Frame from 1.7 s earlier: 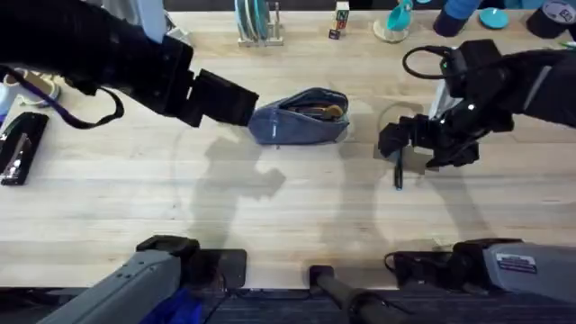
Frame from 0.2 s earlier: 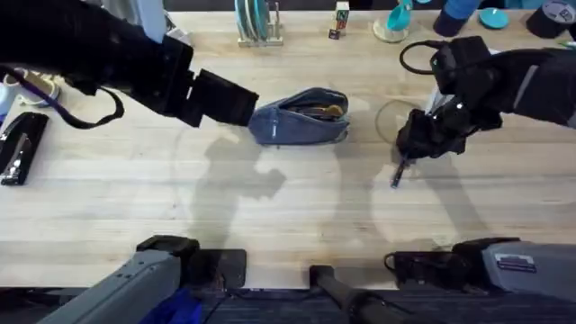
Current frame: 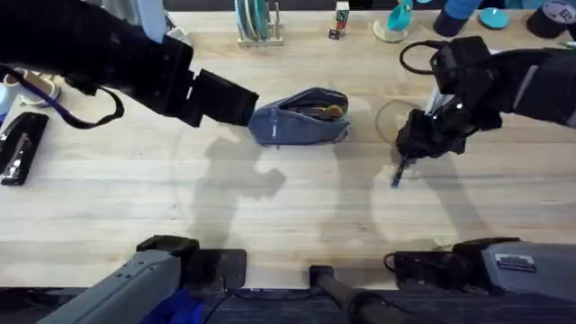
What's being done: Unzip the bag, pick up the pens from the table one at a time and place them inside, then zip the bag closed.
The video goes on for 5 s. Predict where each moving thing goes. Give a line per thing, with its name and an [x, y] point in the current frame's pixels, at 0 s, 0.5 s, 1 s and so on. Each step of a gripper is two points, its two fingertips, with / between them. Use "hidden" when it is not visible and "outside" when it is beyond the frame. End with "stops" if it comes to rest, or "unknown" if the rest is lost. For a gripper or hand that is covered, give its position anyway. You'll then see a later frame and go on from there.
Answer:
dark pen: [404, 162] [414, 132] [424, 102] [433, 77] [429, 65] [409, 59] [387, 50] [366, 52] [343, 73] [331, 90] [323, 102]
robot's right gripper: [407, 152]/[407, 152] [410, 136]/[411, 136] [421, 88]/[421, 88] [434, 60]/[434, 60] [417, 53]/[417, 53] [401, 53]/[401, 52] [381, 42]/[381, 42] [359, 49]/[359, 49] [336, 69]/[336, 69] [323, 89]/[323, 89] [318, 98]/[318, 98]

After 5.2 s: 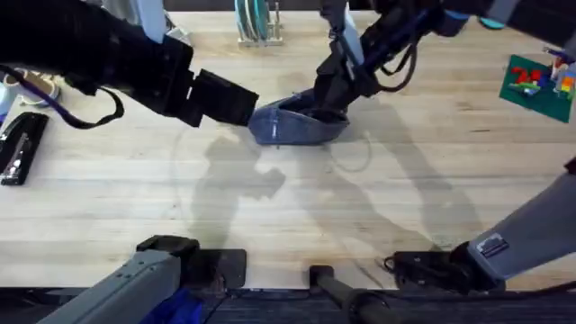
robot's left gripper: [198, 83]/[247, 105] [198, 88]/[246, 110] [198, 88]/[246, 110] [198, 88]/[246, 110] [198, 88]/[246, 110] [198, 87]/[246, 109] [198, 87]/[246, 109] [187, 81]/[239, 110] [184, 81]/[237, 110] [178, 80]/[232, 110] [178, 79]/[232, 109]
robot's right gripper: [313, 104]/[313, 104] [310, 105]/[310, 105] [310, 110]/[309, 108] [315, 127]/[304, 92] [314, 127]/[304, 92] [317, 110]/[311, 67] [326, 93]/[343, 57] [347, 92]/[383, 68] [356, 96]/[398, 78] [358, 103]/[400, 87] [357, 102]/[400, 88]

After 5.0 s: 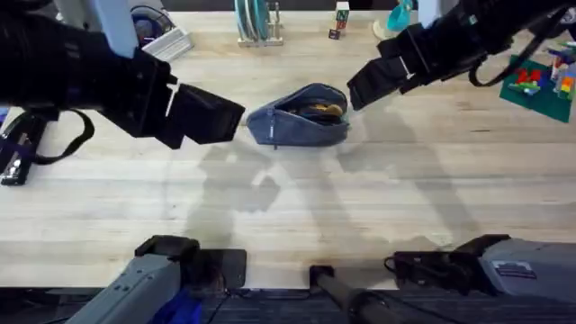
robot's left gripper: [178, 79]/[232, 109] [178, 75]/[232, 107] [166, 64]/[218, 96] [187, 59]/[219, 87] [191, 67]/[205, 100] [202, 79]/[205, 112] [205, 85]/[208, 117] stops
robot's right gripper: [357, 102]/[400, 88] [357, 102]/[400, 88] [350, 108]/[392, 92] [350, 108]/[393, 92] [349, 106]/[393, 93] [348, 105]/[393, 92] [350, 108]/[394, 95] [351, 110]/[395, 97] [333, 97]/[380, 87] [300, 106]/[354, 90] [273, 121]/[324, 109]

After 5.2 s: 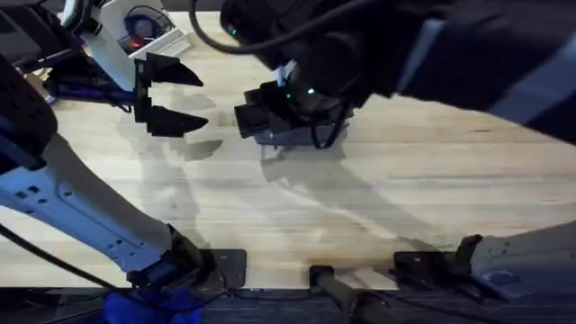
robot's left gripper: [202, 84]/[206, 116] [202, 84]/[206, 115] [202, 83]/[206, 115] [202, 83]/[206, 115] [202, 83]/[206, 115] [202, 83]/[206, 115] [202, 83]/[206, 115] [202, 83]/[206, 115] [202, 83]/[206, 115] [206, 82]/[210, 114] [223, 82]/[224, 116]
robot's right gripper: [264, 126]/[314, 115] [253, 128]/[300, 120] [245, 131]/[289, 124] [248, 122]/[290, 116] [250, 119]/[290, 112] [258, 120]/[285, 115] [267, 118]/[274, 116] [271, 118]/[271, 118] [276, 117]/[276, 117] stops

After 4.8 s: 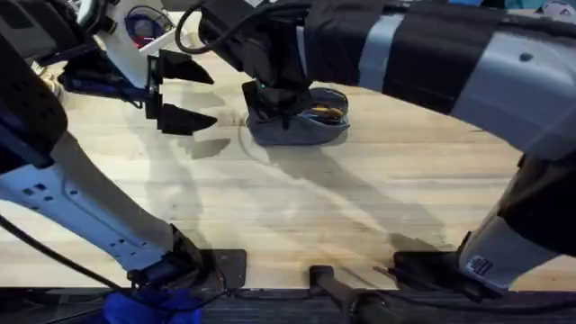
robot's left gripper: [213, 82]/[216, 115] [239, 81]/[238, 116] [261, 89]/[258, 121] [260, 92]/[258, 117] [260, 105]/[260, 105] stops
robot's right gripper: [279, 115]/[279, 115] [279, 115]/[279, 115] [279, 115]/[279, 115] [279, 115]/[279, 115] [278, 113]/[278, 113] [278, 113]/[278, 113] [291, 115]/[291, 115] [307, 113]/[307, 113] [317, 110]/[318, 110] [320, 104]/[320, 104] [340, 111]/[340, 111]

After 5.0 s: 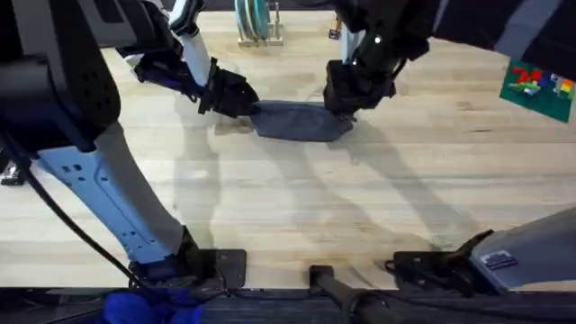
robot's left gripper: [260, 104]/[260, 104] [260, 104]/[260, 105] [262, 104]/[262, 104] [263, 104]/[263, 104] [263, 104]/[263, 104] [263, 104]/[263, 104] [261, 89]/[259, 120] [259, 90]/[257, 120] [243, 52]/[244, 80] [228, 37]/[242, 47] [206, 13]/[236, 24]
robot's right gripper: [340, 111]/[340, 111] [353, 117]/[354, 117] [364, 119]/[364, 119] [370, 126]/[371, 126] [373, 137]/[373, 137] [386, 151]/[386, 151] [365, 146]/[402, 156] [378, 137]/[418, 146] [391, 126]/[434, 131] [395, 120]/[440, 122] [399, 105]/[446, 105]

